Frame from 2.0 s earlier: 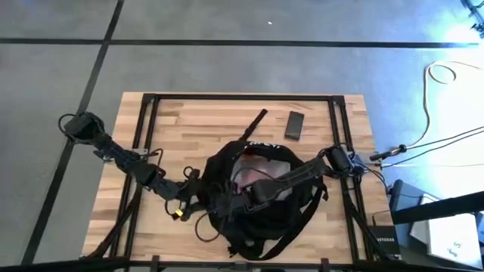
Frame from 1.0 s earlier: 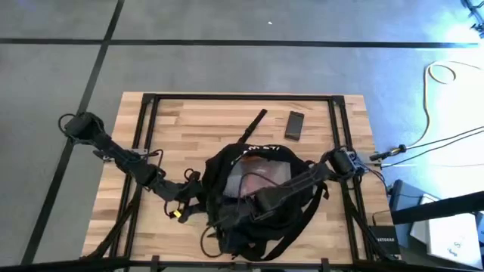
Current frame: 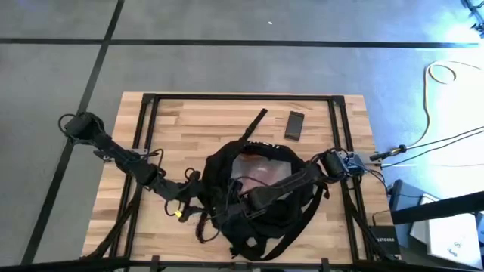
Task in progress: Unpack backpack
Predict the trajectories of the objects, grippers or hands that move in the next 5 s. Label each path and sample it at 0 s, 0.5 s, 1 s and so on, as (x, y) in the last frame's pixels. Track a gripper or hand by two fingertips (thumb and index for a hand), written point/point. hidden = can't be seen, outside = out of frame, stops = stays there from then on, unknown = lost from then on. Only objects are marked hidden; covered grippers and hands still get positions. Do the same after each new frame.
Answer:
left gripper: (212, 209)/(212, 206) (212, 208)/(212, 206) (212, 208)/(212, 206) (213, 208)/(213, 206) (213, 209)/(213, 207) (213, 206)/(212, 199) (213, 200)/(212, 193) (213, 199)/(213, 196) (213, 199)/(213, 196) (213, 199)/(213, 196) (212, 203)/(212, 201)
passerby's hand: outside outside outside outside outside outside outside outside (45, 9)/(40, 14) (26, 15)/(19, 20) (24, 57)/(30, 64)

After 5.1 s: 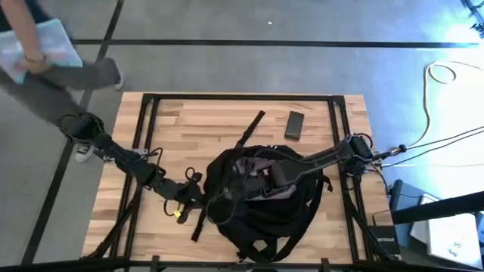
black TEAM 247 backpack: (262, 197) (259, 199) (253, 203) stops
left gripper: (212, 204)/(212, 202) (208, 209)/(208, 206) (202, 213)/(202, 211) stops
right gripper: (219, 192)/(221, 190) (216, 196)/(219, 193) (208, 203)/(211, 200) (204, 204)/(207, 202) (203, 205)/(205, 202) (205, 204)/(207, 201) (210, 202)/(212, 199) (218, 199)/(220, 197) (232, 197)/(234, 195) (249, 197)/(251, 194) (265, 196)/(267, 194)
passerby's hand: (24, 66)/(33, 73) (33, 119)/(39, 126) (4, 200)/(8, 208) outside outside outside outside outside outside outside outside

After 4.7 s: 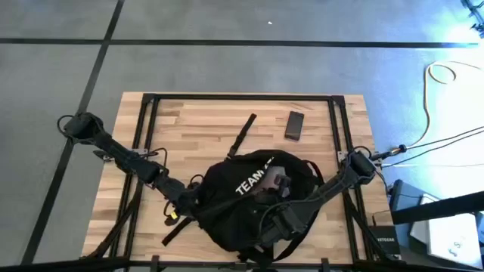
black TEAM 247 backpack: (253, 202) (253, 202) (253, 203) (251, 206) (249, 208) (249, 210) (249, 210) (250, 211) (250, 212) (250, 212) (254, 209)
right gripper: (256, 196)/(258, 194) (271, 196)/(273, 194) (288, 195)/(290, 193) (302, 196)/(304, 194) (307, 199)/(309, 197) (308, 203)/(310, 201) (309, 207)/(311, 204) (311, 210)/(312, 208) stops

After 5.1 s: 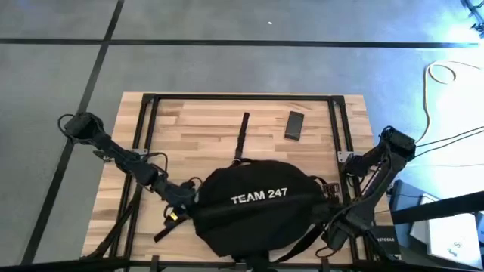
black TEAM 247 backpack: (255, 208) (253, 201) (251, 190) (250, 185) (249, 182) (247, 183) (242, 189) (237, 193) stops
left gripper: (203, 212)/(203, 209) (208, 205)/(207, 199) (210, 191)/(210, 180) (210, 189)/(210, 178) (209, 190)/(210, 179) (199, 200)/(204, 186) (174, 223)/(189, 201) (186, 224)/(199, 203) (208, 212)/(211, 190) (219, 195)/(216, 178) (219, 188)/(216, 178)
right gripper: (310, 211)/(312, 209) (298, 204)/(300, 202) (275, 184)/(278, 182) (267, 177)/(270, 175) (264, 174)/(267, 171) (261, 172)/(265, 170) (261, 173)/(264, 171) (253, 177)/(258, 173) (259, 193)/(266, 187) (266, 215)/(272, 206) (259, 220)/(264, 210)

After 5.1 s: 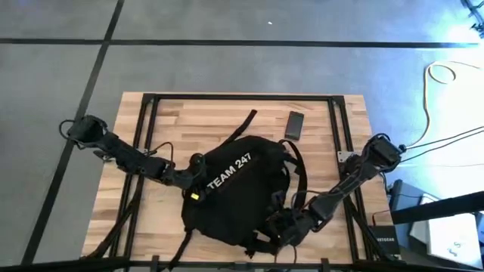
black TEAM 247 backpack: (237, 193) (237, 193) (237, 193) (237, 193) (237, 193) (237, 193) (237, 192) (235, 191) (231, 189) (228, 186) (225, 186)
left gripper: (219, 187)/(216, 179) (218, 186)/(216, 180) (217, 185)/(216, 181) (217, 184)/(216, 181) (217, 184)/(216, 181) (217, 184)/(216, 181) (218, 186)/(217, 178) (219, 192)/(218, 176) (216, 203)/(216, 183) (212, 215)/(214, 191) (208, 222)/(211, 196)
right gripper: (256, 220)/(262, 210) (256, 219)/(261, 210) (255, 219)/(260, 210) (255, 218)/(259, 210) (254, 219)/(259, 210) (252, 220)/(256, 213) (247, 220)/(251, 213) (242, 213)/(245, 208) (235, 204)/(239, 199) (228, 195)/(232, 190) (223, 192)/(228, 186)

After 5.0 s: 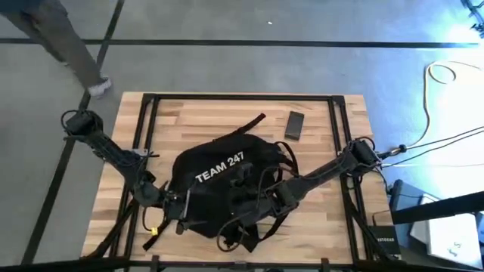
black TEAM 247 backpack: (225, 186) (224, 186) (223, 186) (223, 185) (224, 184) (224, 183) (226, 148) (222, 122) (223, 128) (221, 132) (218, 141)
left gripper: (208, 222)/(211, 196) (206, 199)/(195, 181) (214, 169)/(208, 153) (213, 166)/(208, 150) (213, 163)/(209, 148) (212, 159)/(209, 145) (187, 131)/(187, 111) (197, 154)/(194, 134) (214, 173)/(208, 153) (224, 164)/(213, 149) (220, 153)/(209, 141)
right gripper: (223, 192)/(228, 186) (222, 183)/(227, 175) (227, 163)/(229, 153) (228, 159)/(230, 152) (229, 156)/(231, 150) (230, 152)/(232, 149) (238, 114)/(240, 111) (234, 103)/(236, 100) (233, 107)/(235, 104) (231, 120)/(233, 115) (222, 166)/(222, 155)

